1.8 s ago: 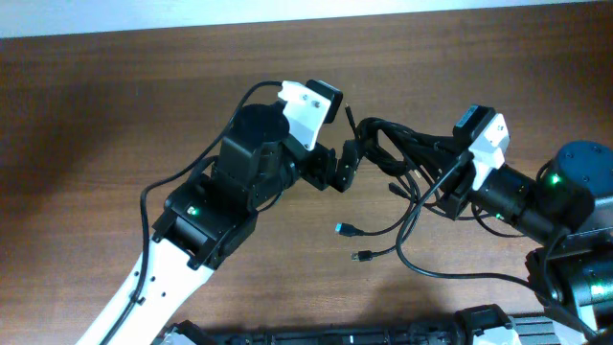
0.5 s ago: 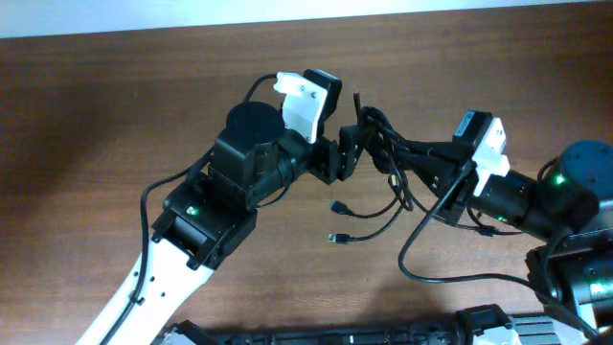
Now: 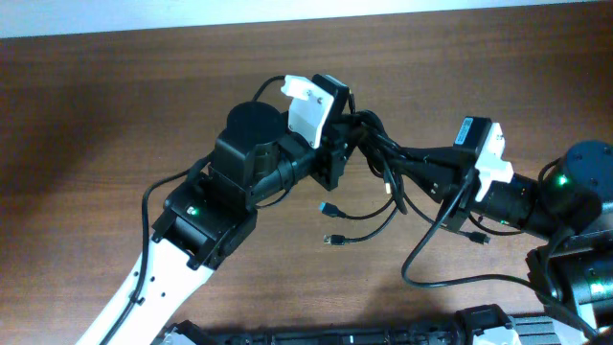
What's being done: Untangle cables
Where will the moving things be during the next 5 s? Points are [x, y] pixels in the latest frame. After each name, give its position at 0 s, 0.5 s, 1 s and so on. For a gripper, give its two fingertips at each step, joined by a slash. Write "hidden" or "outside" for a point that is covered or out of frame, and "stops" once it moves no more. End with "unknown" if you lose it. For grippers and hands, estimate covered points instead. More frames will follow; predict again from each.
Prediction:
black cable bundle: [381, 161] [378, 171] [383, 161] [372, 139] [360, 120] [370, 168] [372, 168] [352, 139] [337, 115] [355, 108] [367, 114]
robot's left gripper: [360, 121]/[368, 126] [373, 132]/[374, 133] [367, 127]/[368, 128] [346, 119]/[347, 120] [326, 103]/[327, 104] [355, 141]/[356, 142] [359, 139]/[360, 141] [353, 126]/[354, 127] [300, 99]/[301, 99] [325, 102]/[326, 102] [321, 100]/[322, 100]
robot's right gripper: [393, 156]/[393, 156] [390, 162]/[391, 162] [411, 142]/[412, 142] [409, 130]/[449, 118] [393, 153]/[437, 122] [389, 184]/[416, 141] [403, 162]/[404, 162] [422, 147]/[422, 147] [422, 149]/[452, 139] [390, 146]/[427, 127] [410, 126]/[455, 114]

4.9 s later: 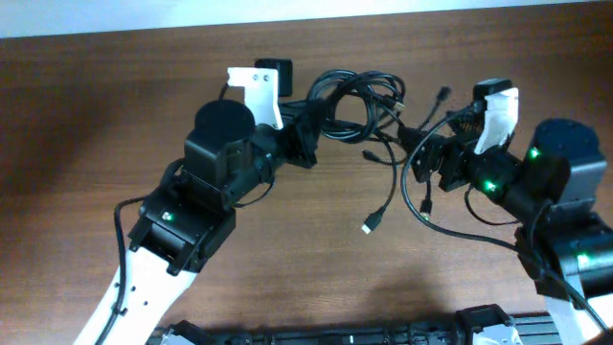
black cable bundle: [366, 113] [373, 116] [379, 123] [382, 128] [381, 130] [376, 131] [372, 132] [371, 137] [371, 145] [353, 120] [365, 106]
robot's left gripper: [327, 103]/[328, 103] [337, 101]/[338, 102] [341, 105]/[342, 105] [353, 118]/[354, 118] [308, 118]/[354, 133] [321, 115]/[364, 118] [315, 98]/[359, 106] [315, 90]/[358, 112] [361, 114]/[364, 120] [318, 99]/[319, 100] [332, 97]/[333, 97]
robot's right gripper: [401, 130]/[444, 116] [400, 132]/[442, 114] [393, 132]/[432, 106] [406, 110]/[406, 109] [420, 100]/[420, 100] [404, 104]/[404, 104] [390, 114]/[390, 114] [385, 121]/[385, 120] [378, 136]/[378, 136] [402, 114]/[448, 105] [392, 126]/[431, 117]

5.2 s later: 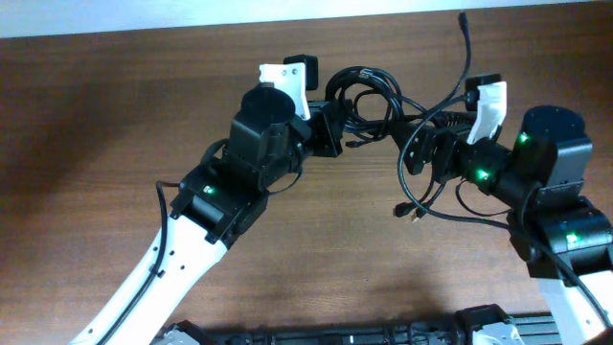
black cable bundle: [381, 110] [396, 117] [396, 118] [374, 98] [383, 118] [393, 139] [393, 141] [380, 148] [367, 161] [391, 185] [404, 188]
robot's left gripper: [348, 103]/[349, 103] [378, 128]/[379, 129] [378, 132]/[379, 133] [345, 102]/[346, 102] [353, 108]/[353, 108] [363, 128]/[363, 129] [358, 121]/[358, 122] [357, 150]/[357, 151] [363, 139]/[364, 141] [385, 171]/[385, 173] [394, 205]/[394, 207]
robot's right gripper: [392, 126]/[431, 117] [417, 111]/[465, 111] [419, 121]/[468, 122] [421, 133]/[469, 134] [398, 153]/[436, 122] [430, 124]/[479, 108] [413, 131]/[458, 108] [418, 140]/[464, 117] [392, 184]/[428, 142] [410, 130]/[459, 104] [437, 97]/[493, 89]

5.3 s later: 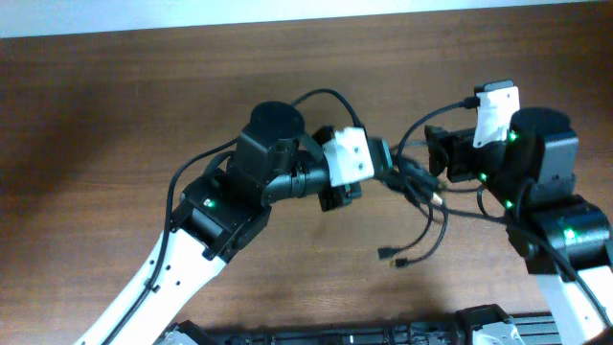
black cable bundle: [412, 190] [386, 110] [392, 80] [387, 72] [396, 74] [404, 78] [398, 88] [414, 109] [415, 118] [414, 125] [431, 124]
robot's left gripper: [390, 163]/[391, 165] [353, 109]/[354, 109] [364, 103]/[365, 102] [363, 95]/[364, 95] [373, 97]/[374, 96] [378, 99]/[378, 99] [379, 111]/[380, 111] [388, 119]/[389, 119] [386, 131]/[387, 131] [388, 135]/[389, 136] [338, 131]/[389, 144]
robot's right gripper: [428, 129]/[479, 119] [444, 146]/[501, 147] [410, 119]/[448, 133] [397, 116]/[431, 129] [401, 116]/[437, 131] [408, 118]/[448, 131] [412, 123]/[460, 111] [384, 165]/[422, 119] [394, 137]/[441, 102] [405, 126]/[427, 110] [442, 107]/[442, 107]

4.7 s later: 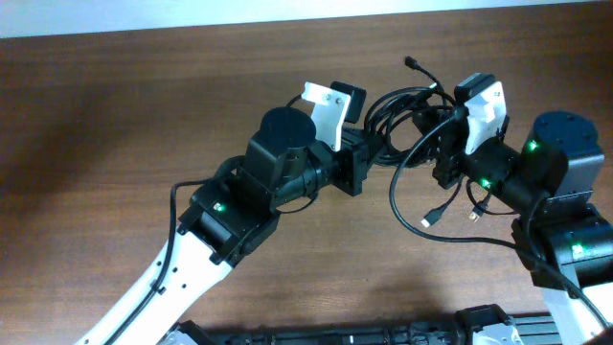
black cable bundle: [414, 129] [443, 120] [441, 120] [431, 112] [418, 115] [411, 115] [410, 115] [411, 115] [412, 112] [406, 118] [401, 125]
robot's left gripper: [387, 140]/[388, 140] [314, 129]/[366, 132] [353, 130]/[397, 141] [349, 127]/[391, 134] [331, 118]/[375, 120] [312, 159]/[346, 154] [296, 133]/[340, 130] [328, 123]/[368, 122] [341, 126]/[378, 129] [340, 122]/[378, 123] [341, 123]/[376, 121]
robot's right gripper: [419, 115]/[419, 114] [454, 105]/[454, 105] [444, 110]/[445, 110] [432, 105]/[432, 105] [412, 106]/[412, 106] [411, 105]/[411, 104] [417, 101]/[418, 101] [411, 106]/[411, 106] [416, 102]/[416, 102] [412, 105]/[412, 105] [404, 114]/[404, 114]

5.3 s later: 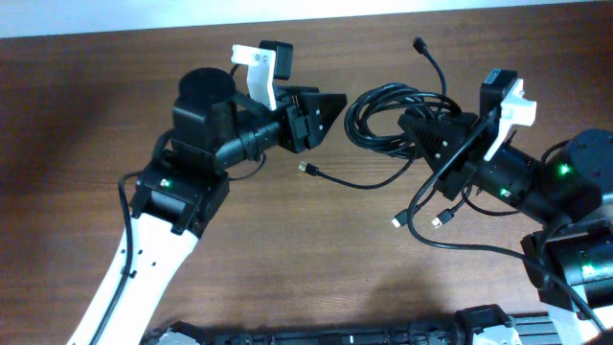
black cable bundle: [400, 128] [405, 127] [406, 123] [404, 121] [400, 121] [395, 119] [391, 119] [393, 121] [395, 123] [399, 117] [394, 120]
robot's left gripper: [321, 94]/[346, 100] [334, 120]/[360, 138] [337, 114]/[362, 132] [356, 107]/[378, 118] [370, 99]/[387, 106] [356, 97]/[356, 97] [300, 116]/[331, 101] [281, 135]/[316, 124] [284, 171]/[325, 141] [274, 182]/[323, 177] [289, 135]/[340, 162]
robot's right gripper: [403, 118]/[403, 118] [407, 112]/[407, 112] [409, 110]/[410, 110] [407, 112]/[407, 112] [399, 112]/[400, 112] [394, 116]/[394, 116] [394, 114]/[394, 114] [394, 114]/[394, 114] [401, 114]/[401, 114] [408, 103]/[408, 103] [401, 102]/[401, 102]

